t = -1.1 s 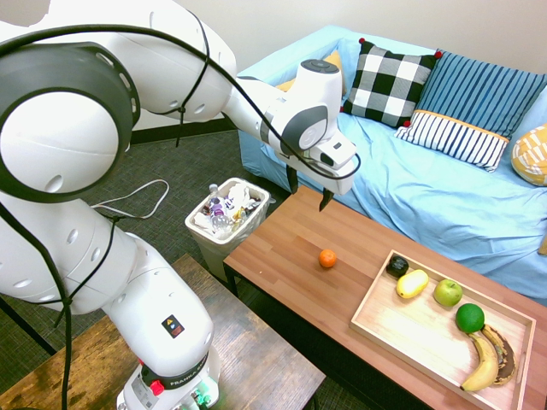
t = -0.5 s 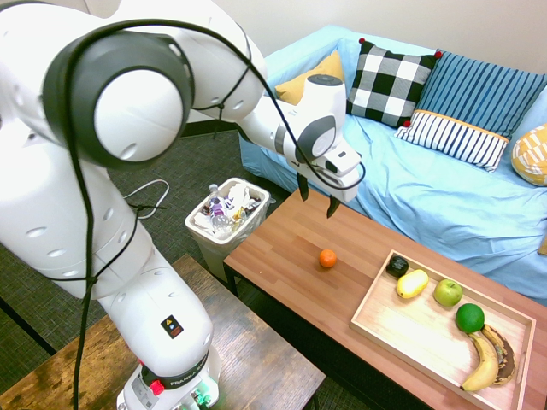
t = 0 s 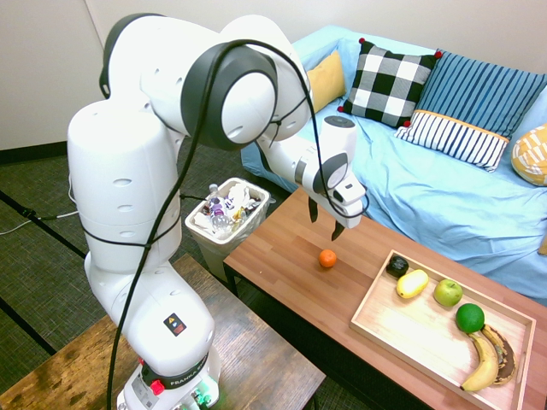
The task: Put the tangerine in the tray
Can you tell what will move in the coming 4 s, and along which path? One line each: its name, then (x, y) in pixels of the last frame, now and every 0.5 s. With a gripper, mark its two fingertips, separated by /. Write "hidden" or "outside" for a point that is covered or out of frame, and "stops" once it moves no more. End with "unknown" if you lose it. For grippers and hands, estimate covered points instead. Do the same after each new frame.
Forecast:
orange tangerine: (327, 258) (327, 258) (327, 258) (328, 258) (328, 259) (353, 253) (398, 281) (420, 308) (425, 324)
gripper: (335, 238)/(317, 221) (338, 261)/(322, 243) (338, 271)/(323, 254) (336, 271)/(322, 253) (334, 267)/(324, 254) (349, 258)/(341, 248) (411, 290)/(403, 278) (434, 330)/(428, 316) (432, 338)/(426, 325)

